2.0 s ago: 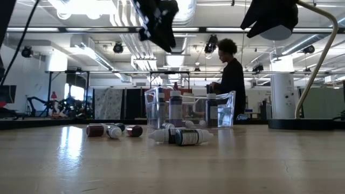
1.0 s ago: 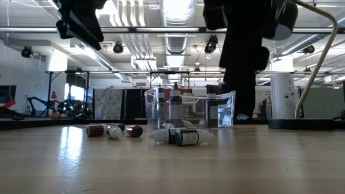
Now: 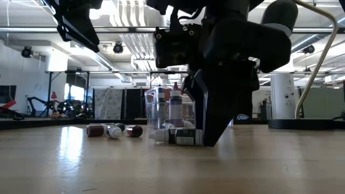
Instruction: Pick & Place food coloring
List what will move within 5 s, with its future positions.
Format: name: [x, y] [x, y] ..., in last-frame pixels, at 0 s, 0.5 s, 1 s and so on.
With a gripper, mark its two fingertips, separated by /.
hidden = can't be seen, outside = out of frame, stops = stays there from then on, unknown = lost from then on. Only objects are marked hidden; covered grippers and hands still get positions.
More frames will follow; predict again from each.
small green dye bottle: [194, 137] [192, 136] [194, 33] hidden hidden hidden hidden hidden hidden hidden hidden
small white-capped dye bottle: [168, 128] [168, 128] [168, 128] [168, 128] [168, 128] [168, 128] [165, 128] [162, 128] [158, 128] [162, 101] [165, 79]
robot's right gripper: [211, 149]/[204, 146] [203, 144]/[203, 143] [193, 40]/[195, 41] [189, 53]/[198, 57] [177, 80]/[195, 86] [161, 109]/[180, 113] [159, 113]/[175, 116] [165, 124]/[179, 126] [151, 133]/[165, 135] [160, 137]/[167, 138] [167, 66]/[171, 68]

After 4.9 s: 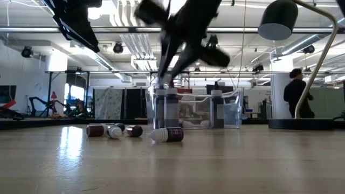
small purple dye bottle: [167, 135] [167, 135] [159, 135] [151, 135] [144, 135] [165, 78] hidden hidden hidden hidden hidden
small dark dye bottle: [100, 128] [100, 128] [100, 128] [100, 128] [100, 128] [100, 128] [100, 128] [100, 128] [100, 128] [103, 127] [149, 36]
robot's left gripper: [98, 49]/[97, 45] [98, 49]/[98, 45] [96, 49]/[97, 45] [89, 62]/[89, 57] [86, 66]/[86, 61] [87, 68]/[86, 63] [93, 66]/[93, 60] [97, 89]/[99, 84] [102, 128]/[104, 128] [101, 135]/[101, 135] [147, 24]/[147, 23]
robot's right gripper: [162, 86]/[166, 88] [183, 61]/[191, 64] [189, 61]/[201, 66] [171, 128]/[172, 121] [156, 144]/[160, 140] [148, 97]/[149, 97] [190, 44]/[199, 46] [219, 45]/[231, 51] [238, 55]/[253, 60] [235, 55]/[249, 60] [225, 27]/[238, 33]

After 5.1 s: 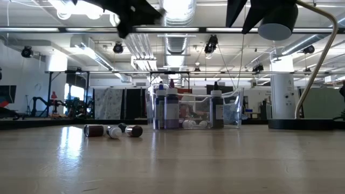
small dark brown dye bottle: [95, 129] [95, 129] [95, 129] [95, 129] [91, 129] [88, 129] [86, 129] [86, 129] [86, 129] [86, 129] [115, 87]
robot's left gripper: [162, 26]/[163, 23] [149, 22]/[151, 16] [105, 88]/[109, 80] [105, 117]/[111, 116] [101, 133]/[106, 133] [104, 127]/[106, 127] [103, 111]/[102, 111] [105, 115]/[102, 116] [101, 117]/[93, 119] [97, 129]/[89, 132] [97, 136]/[93, 138]
robot's right gripper: [229, 28]/[242, 33] [235, 31]/[246, 35] [231, 50]/[239, 53] [234, 55]/[244, 58] [233, 54]/[244, 58] [233, 54]/[244, 58] [233, 54]/[243, 58] [233, 56]/[244, 59] [237, 71]/[247, 73] [241, 86]/[252, 87] [238, 85]/[250, 86]

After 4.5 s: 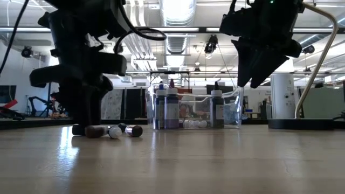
small dark blue dye bottle: [119, 128] [119, 128] [119, 128] [119, 128] [119, 128] [119, 128] [120, 128] [120, 128] [118, 128] [115, 122] [135, 99]
small dark brown dye bottle: [86, 129] [115, 87] [145, 45] [175, 84] hidden hidden hidden hidden hidden hidden hidden
robot's left gripper: [97, 129]/[89, 132] [97, 136]/[93, 138] [121, 77]/[121, 77] [184, 45]/[188, 42] [141, 56]/[142, 52] [113, 101]/[106, 104] [126, 117]/[115, 123] [117, 129]/[107, 133] [117, 130]/[112, 131] [117, 132]/[114, 133] [136, 74]/[136, 74]
robot's right gripper: [241, 86]/[252, 87] [238, 85]/[250, 86] [228, 63]/[238, 65] [231, 33]/[240, 37] [242, 58]/[250, 61] [241, 71]/[250, 73] [240, 69]/[248, 71] [241, 71]/[250, 73] [241, 73]/[250, 75] stops

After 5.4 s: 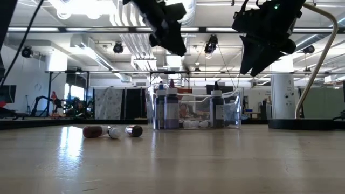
small red dye bottle: [96, 131] [96, 131] [96, 131] [96, 131] [94, 131] [91, 131] [81, 131] [72, 131] [72, 131] [71, 131] [68, 131]
small dark blue dye bottle: [184, 67] [201, 123] hidden hidden hidden hidden hidden hidden hidden hidden hidden
robot's left gripper: [182, 53]/[184, 51] [137, 47]/[137, 42] [92, 111]/[97, 106] [107, 124]/[115, 122] [101, 127]/[110, 125] [101, 137]/[106, 137] [100, 138]/[102, 138] [97, 130]/[98, 130] [81, 127]/[89, 126] [80, 131]/[88, 130] [76, 137]/[82, 136]
robot's right gripper: [243, 74]/[251, 76] [245, 73]/[254, 75] [246, 74]/[253, 76] [247, 75]/[255, 77] [250, 78]/[257, 79] [252, 79]/[259, 80] [254, 81]/[261, 82] [255, 84]/[262, 84] [257, 86]/[264, 86] stops

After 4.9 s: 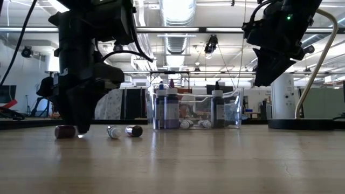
small red dye bottle: [69, 131] [64, 131] [66, 128] [164, 40] [177, 75] [190, 109] [195, 123] stops
small white-capped dye bottle: [114, 131] [114, 131] [114, 131] [114, 131] [114, 131] [114, 131] [112, 131] [109, 131] [106, 131] [99, 80] [175, 52]
robot's left gripper: [76, 136]/[83, 136] [77, 137]/[79, 137] [80, 133]/[81, 133] [168, 40]/[169, 39] [171, 52]/[175, 50] [119, 79]/[101, 75] [135, 107]/[111, 111] [122, 137]/[103, 141] [115, 141]/[107, 142] [104, 88]/[102, 88] [181, 47]/[181, 47]
robot's right gripper: [257, 86]/[264, 86] [257, 86]/[264, 86] [257, 86]/[264, 86] [257, 86]/[264, 86] [257, 86]/[266, 87] [256, 86]/[264, 86] [262, 89]/[268, 89] [262, 89]/[268, 89] [261, 89]/[268, 89] [262, 90]/[269, 90] [255, 86]/[265, 87]

